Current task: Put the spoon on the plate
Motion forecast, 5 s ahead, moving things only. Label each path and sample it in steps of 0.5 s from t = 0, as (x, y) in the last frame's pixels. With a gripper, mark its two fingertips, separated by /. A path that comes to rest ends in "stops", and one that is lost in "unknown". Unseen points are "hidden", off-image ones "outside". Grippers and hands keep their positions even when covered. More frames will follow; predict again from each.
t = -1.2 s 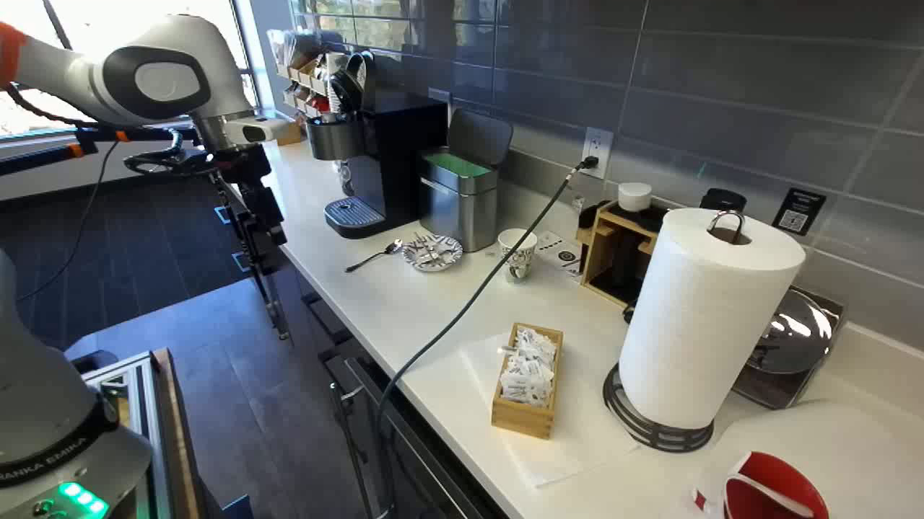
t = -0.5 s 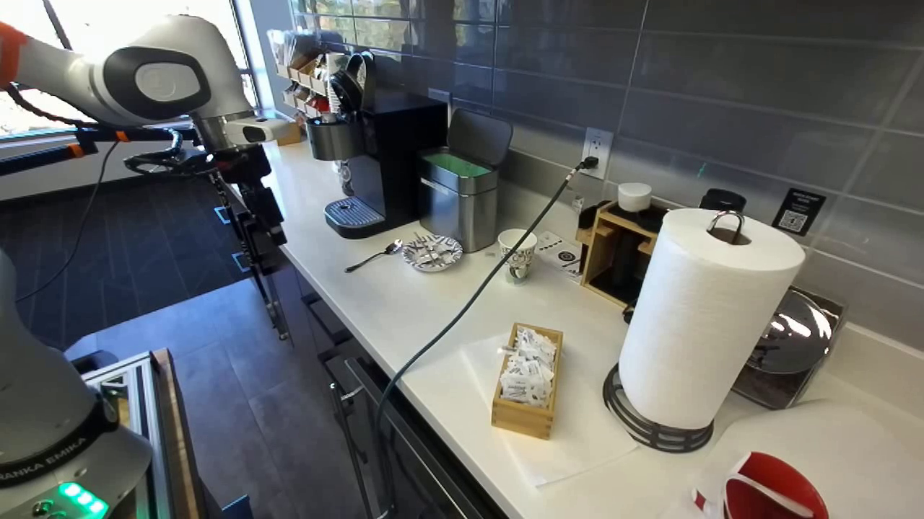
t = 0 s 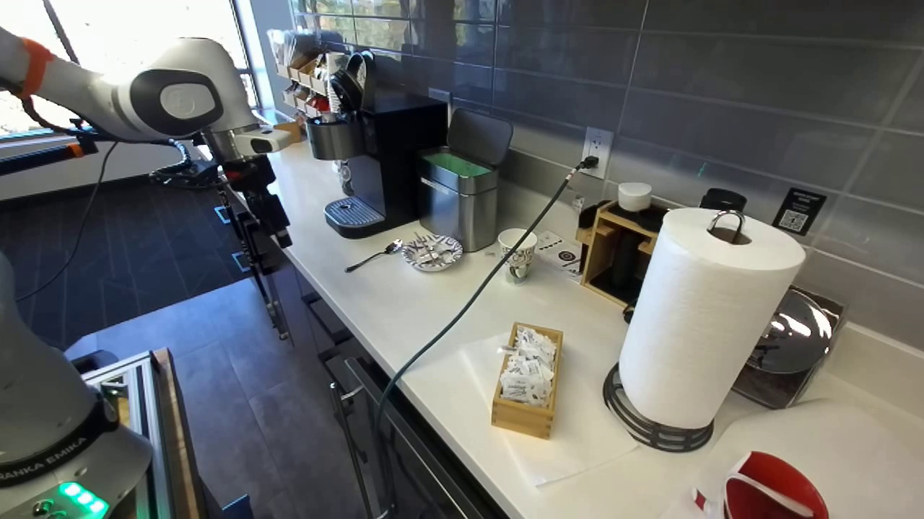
gripper: (288, 246)/(273, 236) (302, 245)/(291, 231) (336, 237)/(321, 228) (342, 237)/(328, 227) (366, 242)/(351, 231) (361, 256)/(343, 244) (364, 251)/(344, 240) (369, 254)/(349, 241) (378, 254)/(359, 242) (387, 257)/(378, 251) (381, 257)/(379, 255)

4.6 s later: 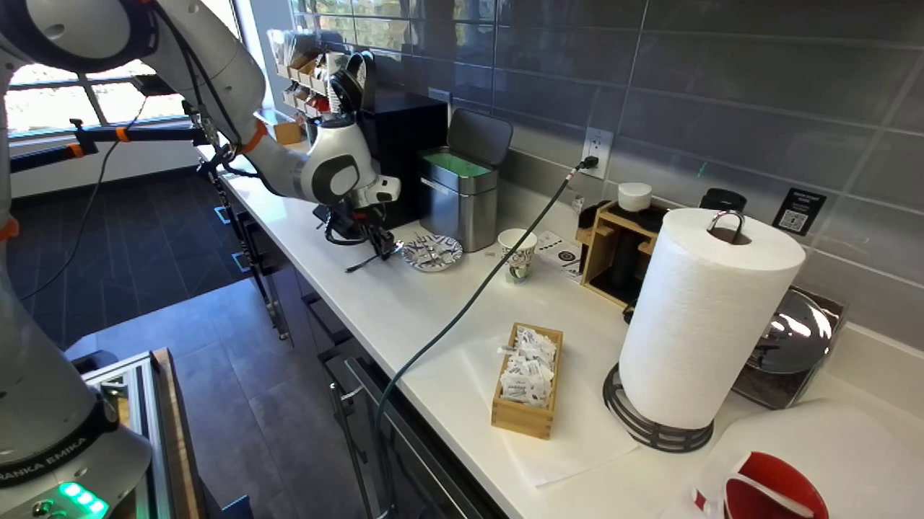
metal spoon: (375, 257) (368, 253) (345, 225) (378, 218) (410, 211) (414, 227) (410, 242) (414, 243) (421, 241) (425, 243) (428, 247)
gripper: (386, 258)/(380, 254) (375, 255)/(373, 254) (353, 227)/(351, 226) (411, 196)/(409, 196) (425, 200)/(422, 200) (427, 226)/(425, 226) (416, 245)/(414, 244) (421, 238)/(419, 237) (430, 237)/(428, 236) (436, 238)/(425, 233) (435, 211)/(416, 204)

